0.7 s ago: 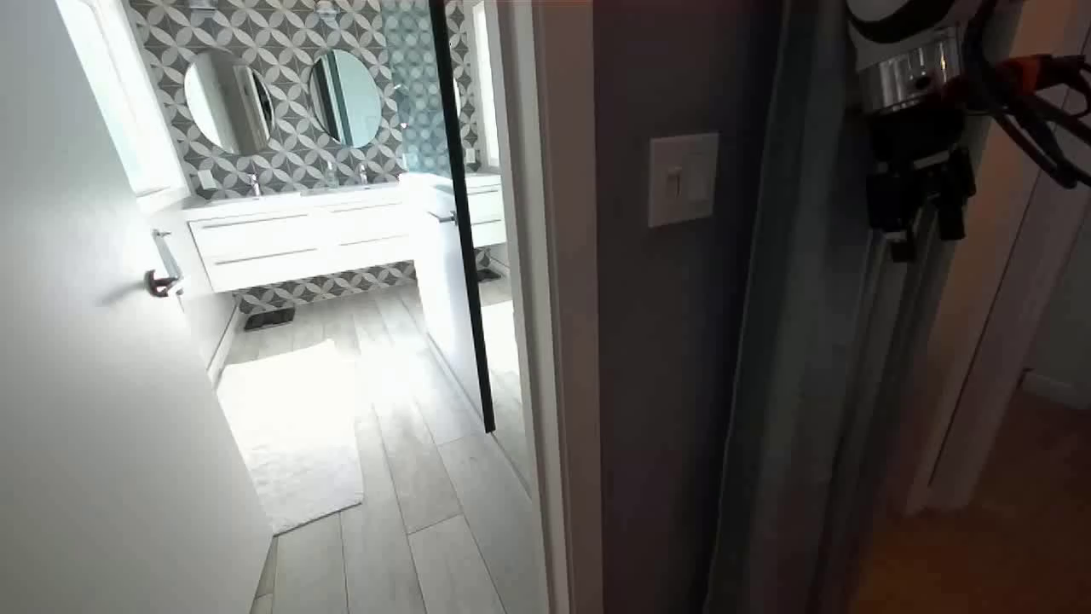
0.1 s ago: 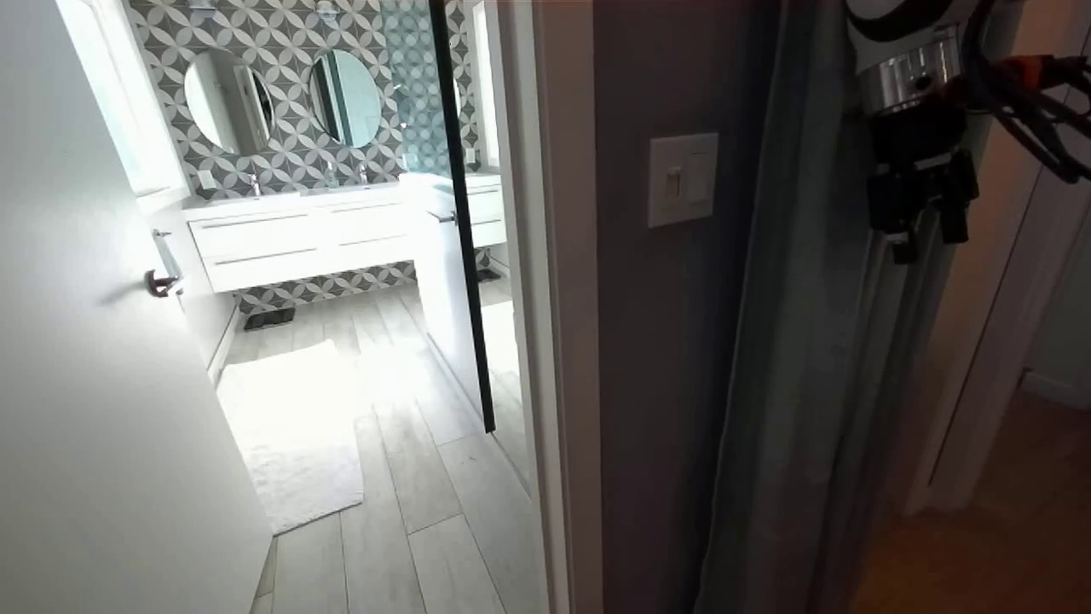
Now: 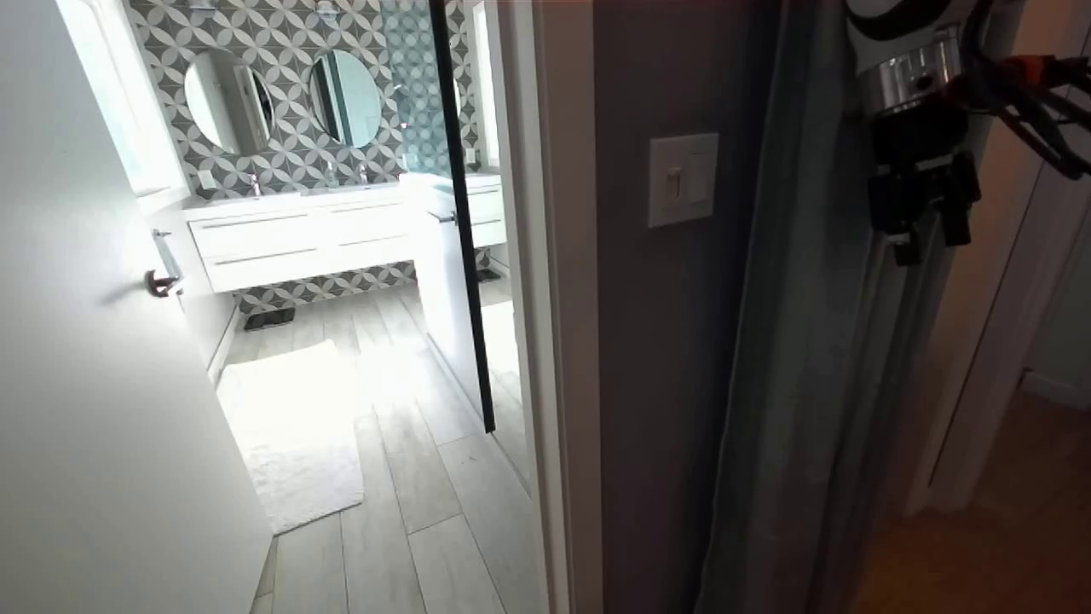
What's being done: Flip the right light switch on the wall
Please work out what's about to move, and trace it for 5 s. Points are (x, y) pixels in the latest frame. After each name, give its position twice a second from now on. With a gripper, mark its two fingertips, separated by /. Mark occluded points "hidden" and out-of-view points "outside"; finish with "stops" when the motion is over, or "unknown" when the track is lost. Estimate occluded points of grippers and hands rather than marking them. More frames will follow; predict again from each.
black robot gripper: (909, 263)/(958, 242) (902, 257)/(950, 244) (895, 251)/(941, 247) (857, 237)/(895, 253) (786, 206)/(817, 237) (763, 190)/(792, 225) (743, 183)/(769, 214) (721, 176)/(743, 203) (706, 175)/(723, 195) (702, 183)/(710, 192) (705, 185)/(709, 190)

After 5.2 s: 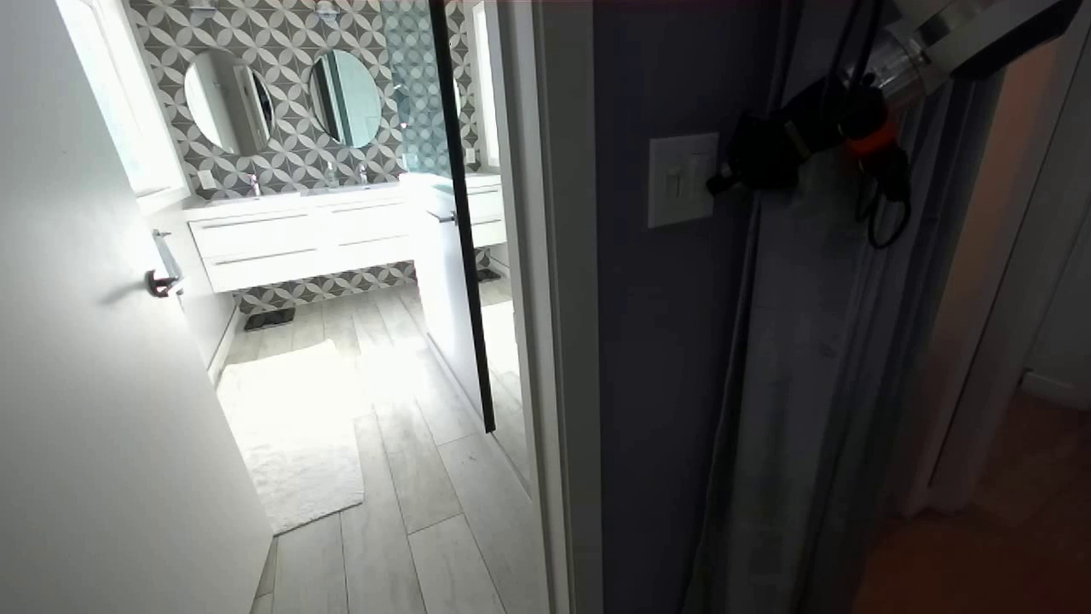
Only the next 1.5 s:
black robot gripper: (709, 184)/(713, 189) (735, 178)/(745, 193) (776, 143)/(796, 182) (822, 111)/(843, 163)

